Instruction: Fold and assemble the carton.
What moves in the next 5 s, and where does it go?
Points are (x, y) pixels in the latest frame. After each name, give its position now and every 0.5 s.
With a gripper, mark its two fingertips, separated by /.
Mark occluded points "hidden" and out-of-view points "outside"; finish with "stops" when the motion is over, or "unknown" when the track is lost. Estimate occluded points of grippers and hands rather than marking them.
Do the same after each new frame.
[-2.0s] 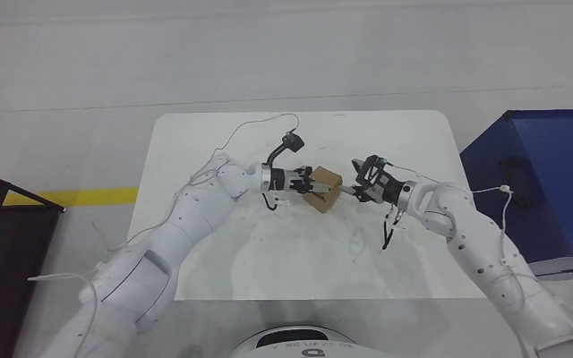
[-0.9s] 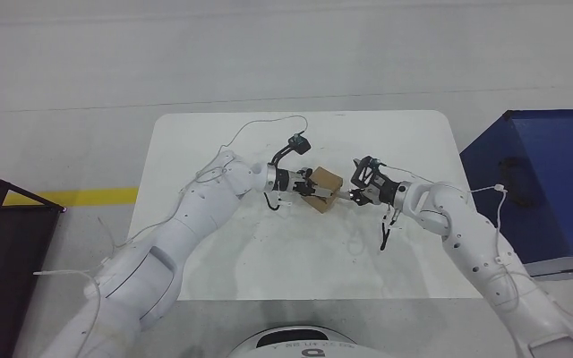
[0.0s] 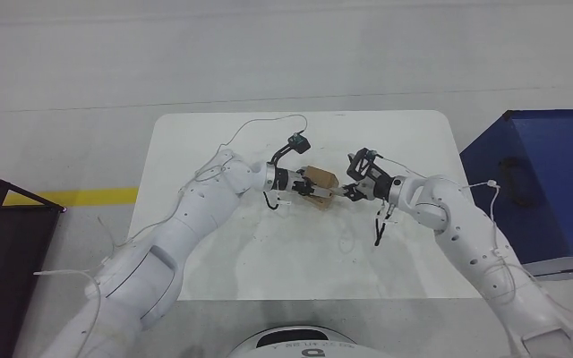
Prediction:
robot's left gripper: (310, 176)/(331, 195) (312, 171)/(331, 188) (301, 160)/(316, 174) (294, 168)/(306, 176) (298, 173)/(308, 179) (300, 172)/(310, 177) (301, 172)/(311, 178) (302, 175)/(313, 183) (301, 175)/(311, 182) (300, 175)/(311, 181) (304, 174)/(318, 180)
robot's right gripper: (327, 195)/(348, 158) (329, 190)/(353, 153) (340, 185)/(366, 151) (333, 185)/(360, 149) (328, 183)/(355, 146) (334, 181)/(361, 144) (335, 183)/(363, 145) (326, 187)/(353, 148) (343, 180)/(368, 146) (338, 186)/(358, 153) (334, 184)/(354, 152)

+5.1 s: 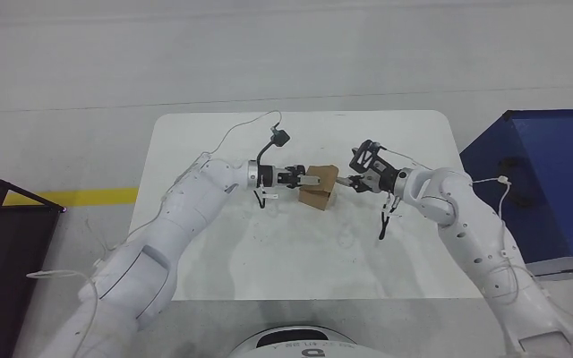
robot's left gripper: (305, 174)/(319, 181) (304, 174)/(318, 180) (304, 175)/(319, 181) (302, 177)/(319, 184) (303, 180)/(322, 189) (302, 181)/(323, 192) (303, 180)/(322, 192) (280, 159)/(297, 175) (251, 165)/(269, 189) stops
robot's right gripper: (333, 184)/(353, 152) (340, 184)/(360, 152) (334, 187)/(353, 153) (330, 190)/(348, 155) (327, 191)/(344, 157) (323, 194)/(339, 160) (322, 194)/(339, 158) (345, 206)/(348, 163) (341, 203)/(334, 160) (329, 195)/(323, 175) (318, 191)/(318, 190)

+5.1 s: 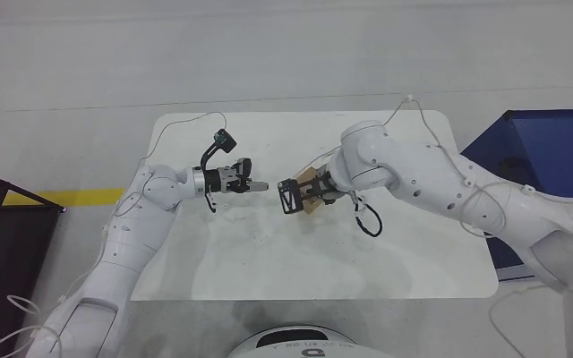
brown cardboard carton: (314, 190) (314, 190) (312, 190) (306, 180) (302, 179) (303, 187) (303, 189) (303, 190) (299, 190) stops
robot's left gripper: (251, 165)/(268, 188) (251, 165)/(268, 188) (251, 165)/(268, 188) (251, 165)/(268, 188) (251, 165)/(268, 188) (251, 165)/(268, 188) (251, 165)/(268, 188) (251, 165)/(268, 188) (251, 165)/(268, 188) (258, 164)/(279, 189) (262, 158)/(284, 183)
robot's right gripper: (314, 197)/(313, 193) (329, 210)/(318, 158) (323, 204)/(314, 153) (314, 193)/(309, 164) (306, 179)/(306, 179) (310, 188)/(310, 188) (309, 206)/(309, 186) (308, 211)/(308, 189) (303, 213)/(301, 187) (297, 206)/(298, 174) (302, 204)/(306, 164)

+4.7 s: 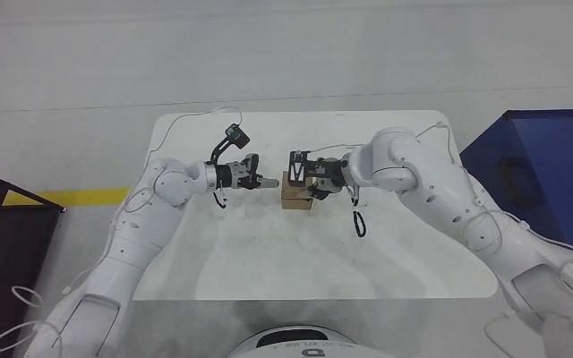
brown cardboard carton: (297, 191) (298, 189) (298, 188) (296, 186) (294, 183) (288, 183) stops
robot's left gripper: (258, 161)/(279, 185) (263, 159)/(286, 184) (267, 157)/(290, 181) (272, 157)/(294, 183) (273, 157)/(296, 184) (274, 157)/(296, 184) (270, 159)/(293, 184) (270, 161)/(292, 185) stops
robot's right gripper: (299, 202)/(301, 168) (301, 200)/(306, 164) (301, 196)/(306, 165) (302, 194)/(306, 166) (300, 190)/(304, 165) (298, 188)/(302, 164) (298, 193)/(303, 162) (296, 195)/(302, 162) (291, 198)/(297, 163) stops

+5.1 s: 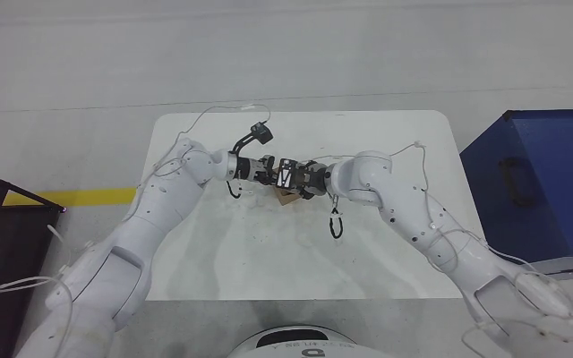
robot's left gripper: (272, 163)/(292, 185) (272, 163)/(291, 184) (269, 165)/(289, 188) (268, 166)/(289, 188) (268, 166)/(289, 189) (269, 167)/(289, 189) (254, 152)/(268, 175) (235, 171)/(249, 195) (236, 172)/(253, 196) (235, 170)/(257, 195) (228, 171)/(254, 197)
robot's right gripper: (288, 195)/(294, 166) (289, 199)/(294, 167) (291, 199)/(295, 167) (292, 206)/(293, 168) (296, 195)/(302, 160) (297, 196)/(303, 160) (293, 186)/(293, 186) (289, 186)/(289, 185) (289, 188)/(289, 188) (309, 166)/(310, 166) (309, 167)/(309, 166)

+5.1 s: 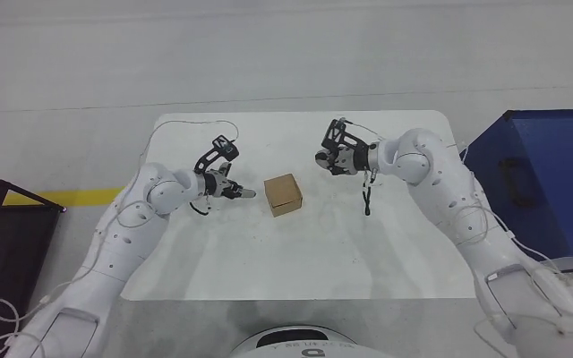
brown cardboard carton: (283, 195) (301, 189) (328, 190) (328, 190) (322, 196) (329, 197) (329, 197) (330, 199) (336, 185) (345, 169) (345, 169)
robot's left gripper: (228, 168)/(256, 196) (266, 144)/(289, 185) (256, 152)/(282, 185) (225, 159)/(255, 184) (218, 167)/(248, 191) (254, 146)/(285, 181) (287, 147)/(312, 186) (299, 154)/(321, 193) (280, 159)/(301, 197) (275, 148)/(301, 182) (254, 145)/(284, 173)
robot's right gripper: (314, 163)/(315, 163) (341, 161)/(341, 161) (340, 166)/(340, 165) (311, 180)/(311, 179) (292, 188)/(292, 188) (365, 148)/(365, 147) (399, 148)/(399, 147) (393, 149)/(393, 148) (389, 150)/(389, 150) (374, 148)/(375, 148) (348, 154)/(348, 153)

